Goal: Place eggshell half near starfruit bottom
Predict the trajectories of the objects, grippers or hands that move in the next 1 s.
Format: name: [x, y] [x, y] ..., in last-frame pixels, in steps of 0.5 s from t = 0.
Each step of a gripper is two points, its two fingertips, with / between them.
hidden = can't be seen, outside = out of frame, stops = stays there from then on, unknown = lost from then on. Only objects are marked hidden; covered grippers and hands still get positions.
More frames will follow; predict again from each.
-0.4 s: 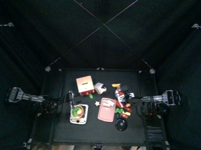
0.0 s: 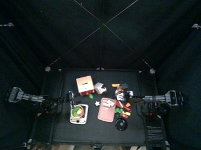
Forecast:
brown eggshell half: [119, 90] [101, 99] [95, 103]
left gripper: [73, 108]/[72, 108] [78, 111]/[77, 111] [78, 108]/[76, 109]
right gripper: [117, 92]/[119, 91] [101, 101]/[103, 99] [96, 105]/[97, 103]

